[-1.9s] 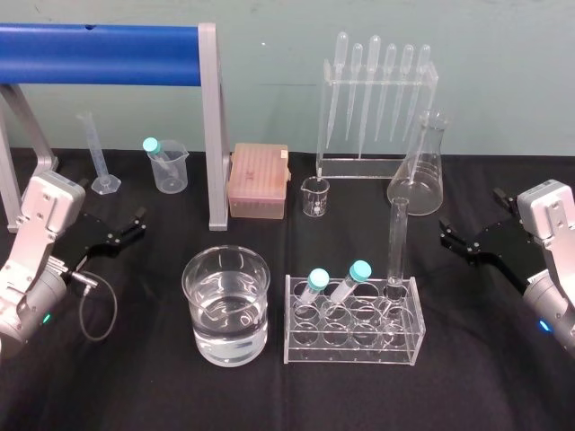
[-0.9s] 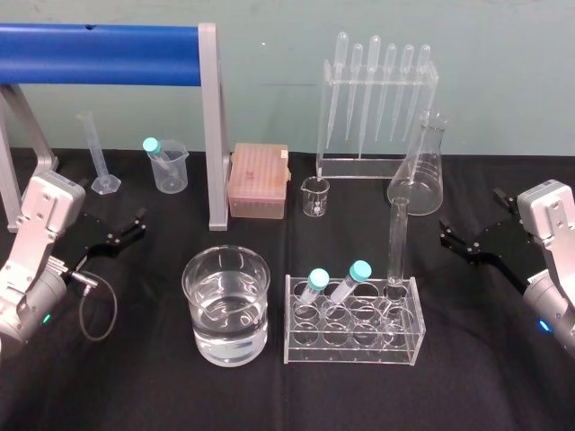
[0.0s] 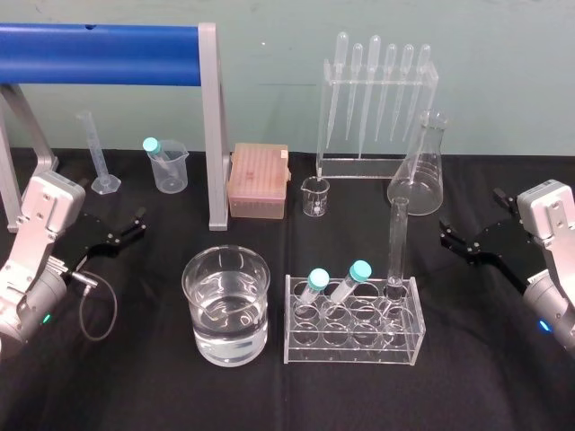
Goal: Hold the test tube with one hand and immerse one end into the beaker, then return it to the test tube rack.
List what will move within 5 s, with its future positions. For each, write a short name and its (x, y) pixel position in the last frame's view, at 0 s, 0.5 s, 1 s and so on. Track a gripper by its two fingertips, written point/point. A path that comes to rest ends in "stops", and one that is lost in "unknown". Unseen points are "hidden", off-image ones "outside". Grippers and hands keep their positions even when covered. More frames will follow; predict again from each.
robot's right gripper: (441, 217)/(492, 192) (441, 217)/(492, 192) (449, 211)/(501, 187) (454, 165)/(508, 143) (428, 180)/(474, 148) (384, 214)/(421, 181) (370, 208)/(408, 179) (367, 220)/(404, 193) (371, 224)/(407, 197) (370, 224)/(407, 197) (375, 219)/(401, 200)

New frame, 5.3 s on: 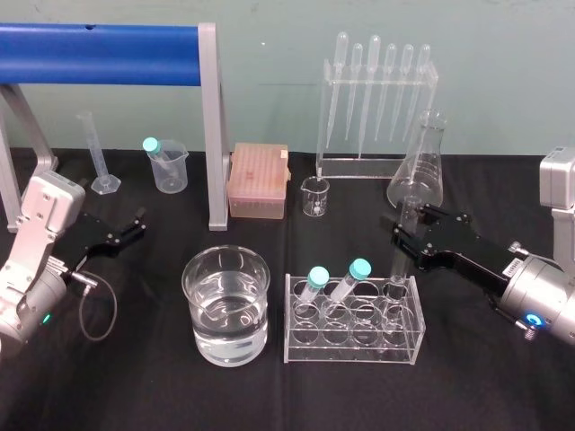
glass test tube: (402, 258) (404, 252) (406, 246) (407, 226) (407, 203) (405, 193) (404, 192) (404, 191) (404, 191) (381, 170) (327, 154)
robot's right gripper: (382, 215)/(396, 205) (385, 214)/(395, 207) (387, 207)/(396, 200) (392, 186)/(401, 179) (398, 150)/(407, 143) (387, 145)/(396, 137) (387, 144)/(397, 137) (388, 144)/(397, 136) (388, 144)/(397, 136) (370, 121)/(378, 113) (308, 97)/(315, 86)

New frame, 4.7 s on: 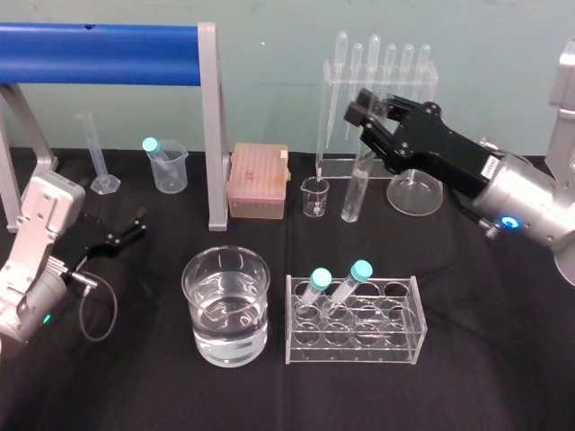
glass test tube: (365, 156) (302, 152) (257, 170) (234, 199) (229, 225) (230, 241) (230, 248) stops
robot's right gripper: (347, 105)/(355, 96) (277, 103)/(282, 91) (225, 115)/(229, 102) (200, 153)/(204, 140) (193, 184)/(196, 172) (195, 204)/(198, 192) (193, 220)/(197, 208) stops

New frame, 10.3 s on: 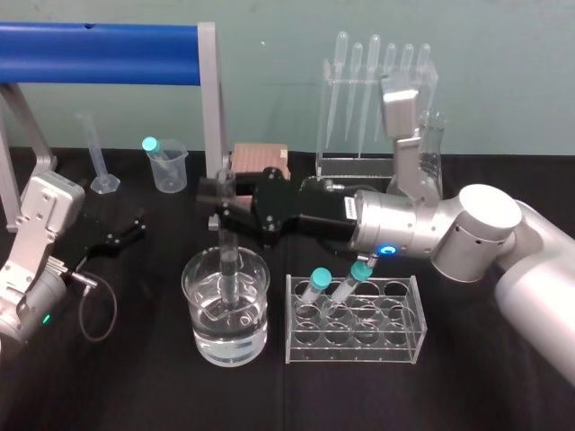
glass test tube: (228, 240) (291, 141) (387, 129) (445, 163) (435, 181) (426, 199) (416, 217) (414, 224) (410, 233) (402, 243) (395, 253)
robot's right gripper: (195, 201)/(197, 189) (272, 84)/(278, 71) (370, 74)/(379, 63) (433, 105)/(443, 96) (417, 142)/(426, 134) (396, 163)/(405, 155) (398, 165)/(407, 157) (395, 172)/(404, 164) (391, 180)/(399, 173) (379, 198)/(387, 190) (371, 208)/(379, 200)

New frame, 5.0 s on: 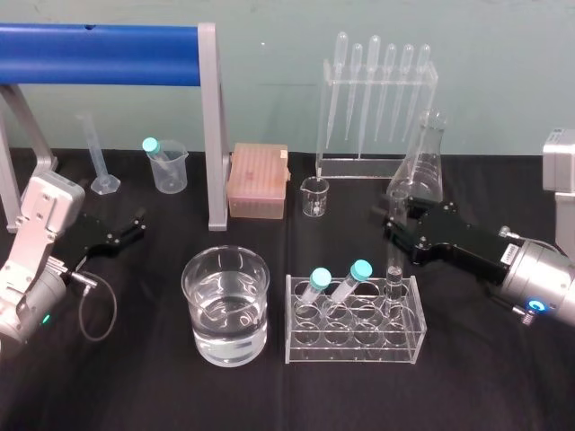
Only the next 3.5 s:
robot's right gripper: (371, 208)/(379, 200) (369, 212)/(377, 204) (366, 212)/(377, 201) (358, 220)/(383, 194) (373, 176)/(408, 139) (422, 155)/(469, 134) (410, 211)/(454, 196) (411, 213)/(455, 198)

